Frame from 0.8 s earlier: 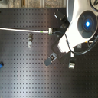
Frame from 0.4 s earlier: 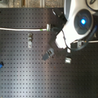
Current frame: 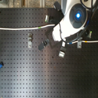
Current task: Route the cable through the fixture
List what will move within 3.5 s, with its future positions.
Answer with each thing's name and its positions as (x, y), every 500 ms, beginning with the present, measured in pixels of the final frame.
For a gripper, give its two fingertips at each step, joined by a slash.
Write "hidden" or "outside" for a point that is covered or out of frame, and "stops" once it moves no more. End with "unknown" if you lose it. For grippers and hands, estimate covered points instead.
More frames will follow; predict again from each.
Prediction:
white cable with colored bands: (53, 25) (53, 22) (52, 19) (51, 17) (51, 17) (50, 17) (50, 17) (49, 19)
robot's right gripper: (65, 31)/(65, 30) (62, 27)/(63, 27) (60, 23)/(60, 23) (57, 23)/(58, 23) (57, 22)/(58, 22) (57, 21)/(58, 21) (56, 21)/(57, 21) (54, 22)/(55, 22)

